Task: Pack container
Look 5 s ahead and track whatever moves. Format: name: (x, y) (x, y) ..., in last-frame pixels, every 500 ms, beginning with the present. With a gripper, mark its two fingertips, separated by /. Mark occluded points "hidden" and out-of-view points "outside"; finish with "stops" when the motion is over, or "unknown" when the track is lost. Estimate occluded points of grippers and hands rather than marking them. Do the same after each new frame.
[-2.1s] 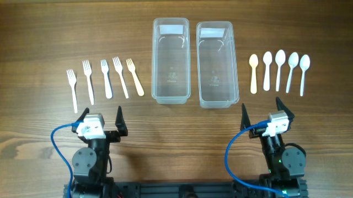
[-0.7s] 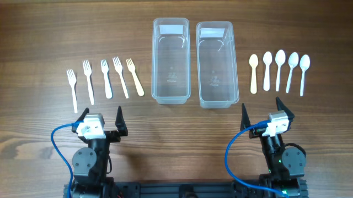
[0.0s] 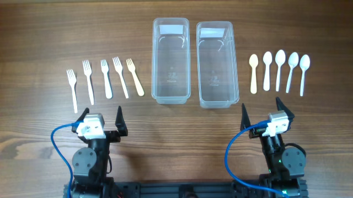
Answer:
yellow plastic spoon: (254, 73) (254, 73) (254, 73) (254, 73) (254, 73) (254, 73) (254, 73) (254, 73) (254, 72) (257, 67) (235, 36)
robot's left gripper: (89, 108)/(119, 107) (89, 108)/(119, 107) (98, 107)/(127, 110) (93, 104)/(120, 101) (70, 67)/(99, 56) (55, 66)/(79, 51) stops
robot's right gripper: (244, 105)/(275, 98) (244, 105)/(275, 98) (241, 106)/(271, 98) (243, 106)/(269, 104) (255, 58)/(285, 59) (247, 61)/(269, 66) (248, 71)/(267, 74) (248, 68)/(262, 69) (252, 71)/(257, 71) (260, 64)/(261, 64) (227, 38)/(229, 38)

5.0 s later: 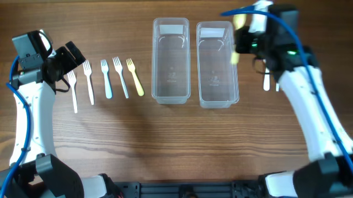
yellow plastic spoon: (238, 34) (212, 61) (211, 68) (210, 70) stops
wide-handled white spoon: (267, 70) hidden (267, 70) (267, 70) (267, 70) (266, 71) (238, 45) (202, 63) (198, 68) stops
robot's right gripper: (232, 35)/(234, 35) (206, 61)/(213, 61) (259, 28)/(270, 29) (257, 64)/(266, 65) (262, 68)/(271, 69) (266, 70)/(267, 70) (227, 33)/(228, 33) (199, 60)/(210, 61) (280, 28)/(295, 30) (270, 64)/(283, 65) (274, 71)/(283, 72)

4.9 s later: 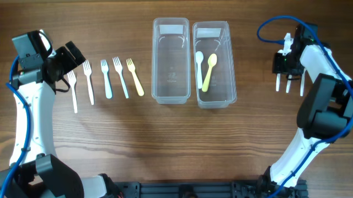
white plastic spoon: (280, 66) (280, 67) (258, 55) (216, 44) (219, 67) (226, 69) stops
white plastic spoon: (291, 68) (291, 68) (291, 68) (291, 68) (291, 68) (291, 68) (291, 68) (289, 68) (276, 37) (236, 44) (211, 61)
robot's right gripper: (274, 69)/(284, 70) (278, 72)/(279, 72) (274, 36)/(275, 36) (208, 54)/(208, 54) (215, 69)/(228, 68) (271, 29)/(287, 31) (284, 64)/(295, 68) (286, 69)/(291, 71) (284, 59)/(284, 59) (216, 45)/(216, 44) (209, 58)/(219, 58)

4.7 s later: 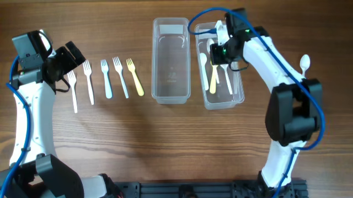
white plastic spoon: (213, 58) (210, 62) stops
white plastic spoon: (304, 71) (304, 71) (304, 71) (304, 71) (296, 71) (263, 70) (224, 68) (209, 68) stops
robot's left gripper: (56, 66)/(79, 51) (56, 66)/(79, 51) (56, 66)/(79, 51) (56, 66)/(79, 52) (56, 66)/(79, 51) (56, 66)/(79, 51) (56, 66)/(79, 51) (56, 66)/(79, 51) (82, 69)/(103, 54) (119, 81)/(139, 73) (50, 99)/(71, 83)
robot's right gripper: (213, 59)/(213, 59) (235, 32)/(252, 32) (299, 56)/(314, 60) (298, 69)/(308, 72) (295, 75)/(296, 75) (247, 26)/(248, 26) (209, 57)/(220, 56) (283, 37)/(307, 46) (279, 46)/(304, 56) stops

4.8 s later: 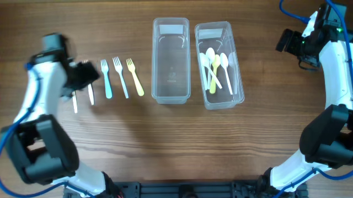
white plastic fork: (73, 87) (73, 87) (73, 87) (75, 87) (79, 78) (94, 55) (130, 63) (165, 71) (173, 73) stops
robot's left gripper: (76, 92)/(98, 77) (50, 90)/(72, 81) (63, 87)/(79, 84) (75, 84)/(83, 84) (78, 85)/(78, 85) (116, 34)/(116, 34) (182, 61)/(183, 61) (144, 40)/(160, 40) (71, 81)/(88, 72) (81, 85)/(95, 78) (89, 81)/(90, 81)

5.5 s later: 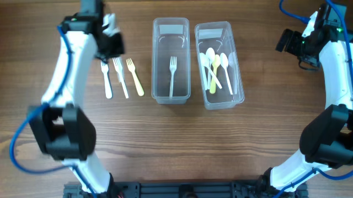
white plastic fork: (173, 73) (173, 73) (173, 73) (173, 73) (173, 73) (171, 73) (167, 74) stops
white plastic fork: (116, 56) (178, 65) (182, 71) (182, 71) (182, 71) (180, 71) (174, 71) (169, 71) stops
pale blue plastic fork: (106, 79) (106, 79) (106, 79) (106, 79) (106, 79) (119, 78) (153, 78) (179, 77) stops
robot's left gripper: (122, 51)/(122, 51) (178, 59)/(184, 59) (126, 42)/(143, 40) (87, 71)/(102, 65) (100, 79)/(112, 75) (106, 79)/(108, 79) (153, 41)/(155, 41) (174, 63)/(178, 64) (120, 52)/(130, 50) (130, 65)/(138, 62) (141, 77)/(149, 74)

